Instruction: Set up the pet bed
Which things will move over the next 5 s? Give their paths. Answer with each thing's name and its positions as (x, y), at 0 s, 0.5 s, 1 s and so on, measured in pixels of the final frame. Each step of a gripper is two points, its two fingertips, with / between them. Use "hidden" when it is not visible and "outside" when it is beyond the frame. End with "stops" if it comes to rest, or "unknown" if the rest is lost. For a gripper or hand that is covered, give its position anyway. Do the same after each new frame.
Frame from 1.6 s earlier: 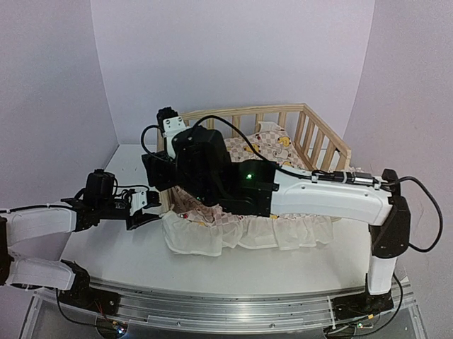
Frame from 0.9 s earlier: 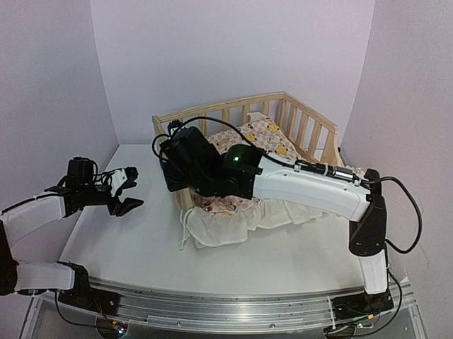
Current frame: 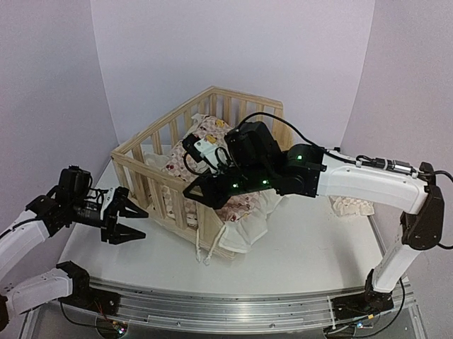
robot's left gripper: (147, 215)/(145, 234) (182, 248)/(183, 263) (183, 258)/(192, 267) (194, 256)/(204, 263) (188, 247)/(197, 253) (188, 265)/(182, 288) (198, 258)/(190, 268) (205, 251)/(196, 260) (213, 246)/(205, 256) (211, 249)/(211, 249) (201, 241)/(198, 247)
robot's right gripper: (185, 196)/(190, 191) (208, 216)/(229, 205) (248, 260)/(261, 252) (224, 281)/(233, 272) (221, 266)/(233, 258) (229, 258)/(229, 258) (230, 260)/(230, 260) (234, 262)/(234, 262) (233, 263)/(233, 263) (231, 264)/(231, 264) (210, 267)/(210, 267)

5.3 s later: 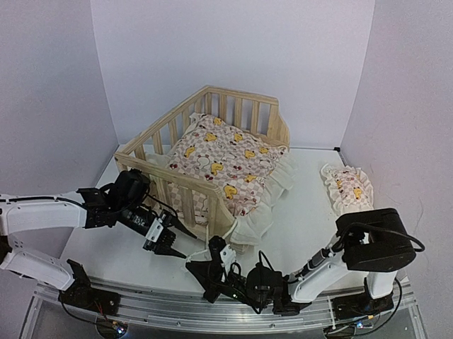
robot's left gripper: (195, 238)/(186, 256) (194, 248)/(188, 259) (196, 249)/(196, 249) (196, 241)/(196, 241) (197, 239)/(197, 239) (197, 238)/(197, 238) (198, 234)/(198, 234) (199, 219)/(199, 220) (203, 241)/(203, 241) (205, 230)/(202, 241) (213, 220)/(208, 237)
robot's right gripper: (188, 263)/(188, 263) (186, 264)/(187, 263) (191, 263)/(194, 261) (199, 261)/(211, 255) (202, 255)/(213, 252) (209, 251)/(209, 251) (201, 260)/(201, 260) (219, 239)/(219, 239) (228, 237)/(228, 237) (226, 235)/(226, 234) (223, 235)/(223, 235)

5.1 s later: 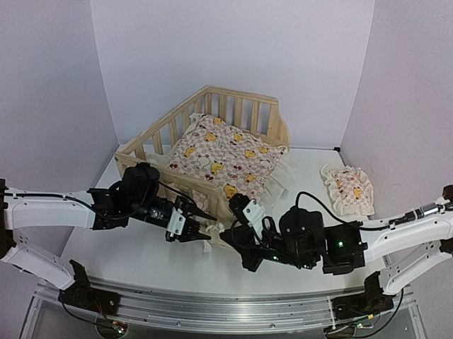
robot's left gripper: (215, 219)/(210, 236) (217, 224)/(217, 224) (210, 214)/(210, 214) (208, 220)/(208, 220) (208, 217)/(208, 217) (208, 217)/(208, 218) (208, 214)/(208, 215) (210, 206)/(210, 207) (212, 205)/(212, 205) stops
robot's right gripper: (222, 234)/(222, 234) (225, 227)/(225, 227) (225, 215)/(225, 215) (226, 222)/(234, 214) (223, 213)/(229, 205) (216, 213)/(216, 213) (223, 218)/(223, 218) (231, 210)/(233, 209) (219, 234)/(224, 230) (218, 225)/(226, 220) (223, 222)/(223, 222)

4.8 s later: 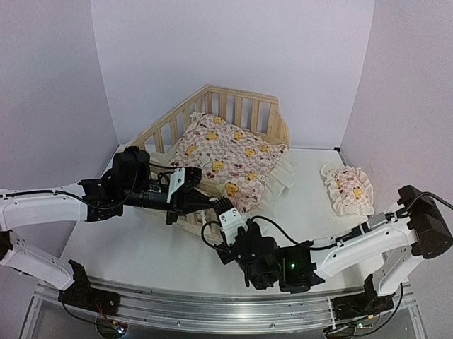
robot's left gripper: (213, 203)/(213, 203) (207, 213)/(208, 225) (193, 249)/(199, 260) (198, 242)/(209, 251) (210, 244)/(210, 244) (191, 233)/(191, 233) (182, 230)/(182, 230) (181, 229)/(181, 229) (182, 233)/(182, 233) (185, 236)/(185, 236) (182, 242)/(186, 244)
robot's right gripper: (221, 219)/(222, 218) (222, 238)/(222, 238) (218, 241)/(218, 241) (217, 241)/(218, 241) (223, 241)/(223, 240) (238, 213)/(238, 212) (257, 206)/(257, 206) (272, 196)/(272, 196) (194, 262)/(194, 262) (189, 263)/(189, 263) (194, 267)/(202, 257)

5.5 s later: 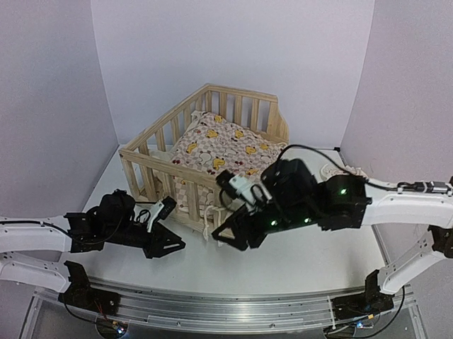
wooden pet bed frame: (205, 165) (205, 165) (204, 168) (202, 173) (203, 179) (203, 183) (203, 183) (204, 184) (201, 180) (194, 174) (190, 176)
duck-print ruffled mattress with ties: (223, 167) (223, 167) (221, 174) (218, 181) (216, 190) (214, 194) (214, 194) (212, 196) (202, 195) (187, 193) (179, 194)
robot's left gripper: (180, 240)/(184, 245) (163, 170)/(168, 184) (97, 135)/(113, 139) (94, 144)/(111, 147) (98, 137)/(114, 142) (125, 125)/(139, 130) (101, 96)/(116, 102) (84, 160)/(98, 161) (104, 150)/(115, 150) (119, 123)/(130, 124) (110, 121)/(122, 124)
robot's right gripper: (214, 236)/(227, 223) (247, 147)/(264, 147) (215, 170)/(227, 169) (178, 191)/(190, 189) (176, 200)/(192, 194) (306, 134)/(328, 135) (297, 155)/(311, 153) (296, 156)/(301, 155) (301, 180)/(306, 179) (268, 203)/(277, 202) (254, 200)/(273, 196)

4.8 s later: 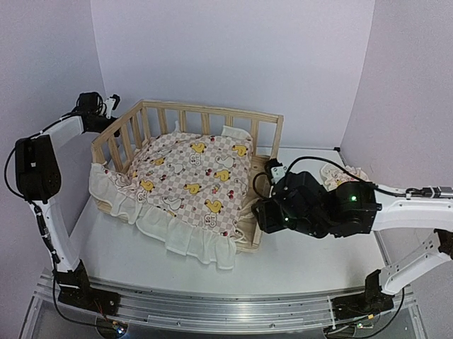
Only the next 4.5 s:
duck-print ruffled mattress with ties: (179, 194) (179, 194) (179, 194) (179, 194) (179, 194) (179, 194) (176, 191) (168, 184) (165, 183) (163, 182)
robot's left gripper: (113, 125)/(125, 128) (101, 95)/(114, 101) (160, 129)/(159, 148) (243, 211)/(235, 235) (236, 204)/(232, 216) (224, 214)/(218, 227) (220, 190)/(220, 190) (187, 186)/(187, 186) (169, 193)/(169, 193) (169, 191)/(169, 191)
robot's right gripper: (253, 209)/(269, 205) (250, 162)/(274, 159) (282, 112)/(305, 115) (308, 157)/(329, 160) (307, 169)/(327, 173) (311, 166)/(325, 171) (282, 151)/(294, 153) (211, 192)/(220, 185) (214, 208)/(223, 201) (219, 211)/(231, 203)

